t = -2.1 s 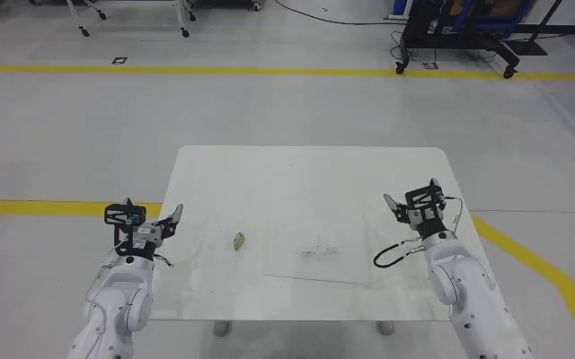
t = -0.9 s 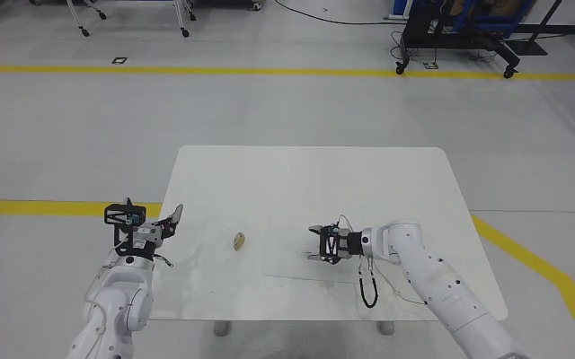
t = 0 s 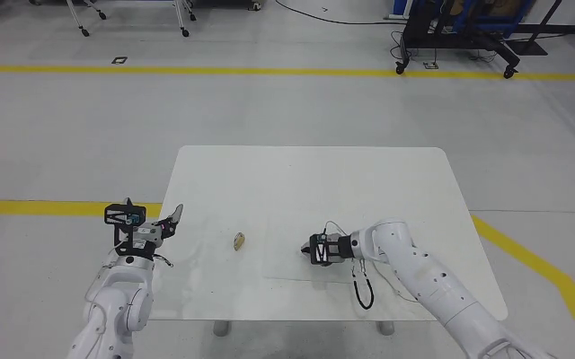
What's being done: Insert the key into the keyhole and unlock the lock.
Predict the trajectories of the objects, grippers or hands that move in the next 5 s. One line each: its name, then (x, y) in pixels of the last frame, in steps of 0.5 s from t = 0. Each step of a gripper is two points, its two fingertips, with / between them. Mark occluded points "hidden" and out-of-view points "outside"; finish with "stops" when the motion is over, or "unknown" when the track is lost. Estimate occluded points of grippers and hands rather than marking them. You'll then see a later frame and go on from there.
small metal key: (305, 253) (304, 246) (299, 241) (305, 225) (310, 208) (305, 207) (292, 204) (288, 205) stops
robot's left gripper: (130, 201)/(188, 207) (130, 201)/(188, 207) (130, 201)/(188, 207) (127, 199)/(186, 207) (216, 185)/(244, 196) (255, 194)/(260, 194) (276, 201)/(272, 204) (283, 206)/(283, 209) (287, 207)/(287, 209) (285, 206)/(285, 206) (283, 204)/(283, 204)
robot's right gripper: (302, 254)/(302, 253) (303, 246)/(303, 245) (298, 242)/(298, 242) (304, 240)/(304, 240) (314, 203)/(314, 202) (314, 198)/(314, 198) (297, 195)/(297, 194) (292, 195)/(292, 195) (288, 198)/(288, 198) (289, 197)/(289, 197) (289, 205)/(289, 205)

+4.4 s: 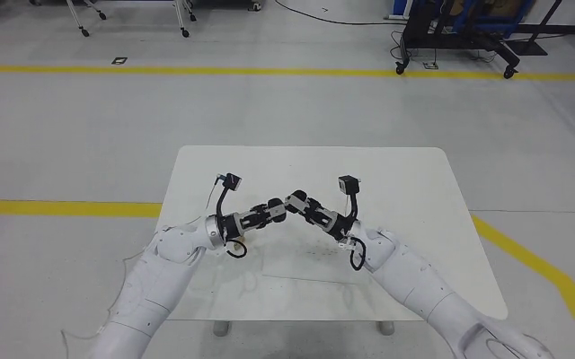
small metal key: (287, 206) (288, 209) (290, 212) (291, 215) (292, 213) (321, 200) stops
robot's left gripper: (286, 207)/(286, 207) (284, 204)/(284, 204) (284, 205)/(284, 205) (289, 212)/(289, 212) (287, 207)/(288, 208) (257, 186)/(267, 192) (245, 190)/(265, 212) (215, 222)/(248, 256) (233, 232)/(244, 243) (241, 236)/(243, 239) (245, 234)/(245, 234)
robot's right gripper: (288, 197)/(288, 197) (290, 203)/(290, 203) (292, 213)/(290, 208) (294, 216)/(292, 213) (293, 212)/(293, 212) (325, 201)/(325, 201) stops

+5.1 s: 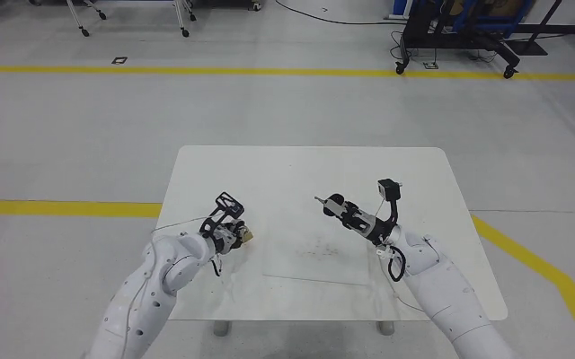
small metal key: (321, 200) (314, 197) (307, 195) (300, 188) (293, 182) (300, 185) (307, 189) (310, 201) (310, 213) stops
brass padlock: (244, 233) (259, 223) (274, 213) (277, 206) (279, 200) (286, 198) (292, 195) (298, 199) (301, 202) stops
robot's left gripper: (246, 229)/(246, 229) (271, 206)/(271, 207) (275, 205)/(275, 205) (282, 190)/(282, 189) (286, 192)/(286, 191) (286, 192)/(286, 191) (299, 188)/(299, 188) (303, 195)/(303, 195) (303, 194)/(303, 194) (303, 196)/(304, 195) (305, 200)/(305, 199)
robot's right gripper: (325, 201)/(325, 201) (325, 201)/(325, 201) (311, 195)/(311, 195) (303, 181)/(303, 181) (297, 183)/(297, 183) (295, 182)/(295, 182) (312, 190)/(311, 190) (314, 194)/(314, 194) (311, 216)/(311, 216) stops

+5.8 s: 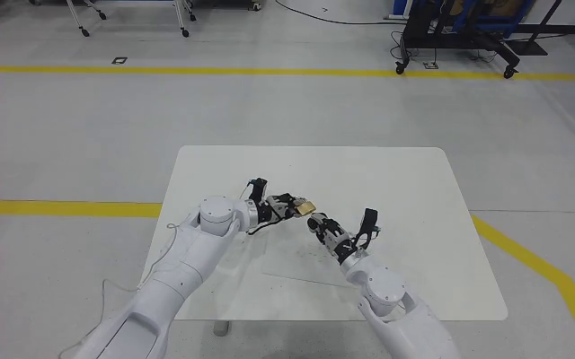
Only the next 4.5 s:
small metal key: (312, 214) (314, 212) (315, 210) (318, 210) (320, 210) (320, 212) (323, 226) (321, 243) (316, 251) (313, 251)
brass padlock: (305, 206) (306, 205) (308, 203) (310, 201) (313, 200) (313, 202) (316, 215) (316, 232) (313, 239) (312, 239)
white sheet of paper: (320, 249) (320, 249) (320, 249) (318, 250) (316, 252) (318, 252) (338, 262) (351, 268) stops
robot's left gripper: (307, 202)/(307, 202) (307, 199)/(307, 198) (311, 197)/(311, 196) (314, 196)/(314, 196) (314, 191)/(315, 191) (314, 191)/(314, 191) (316, 200)/(316, 200) (319, 229)/(320, 229) (315, 232)/(315, 232) (298, 227)/(326, 218)
robot's right gripper: (313, 212)/(313, 212) (313, 205)/(311, 217) (318, 206)/(314, 213) (318, 208)/(318, 208) (321, 209)/(321, 209) (328, 203)/(317, 215) (363, 203)/(348, 217) (402, 202)/(369, 222) stops

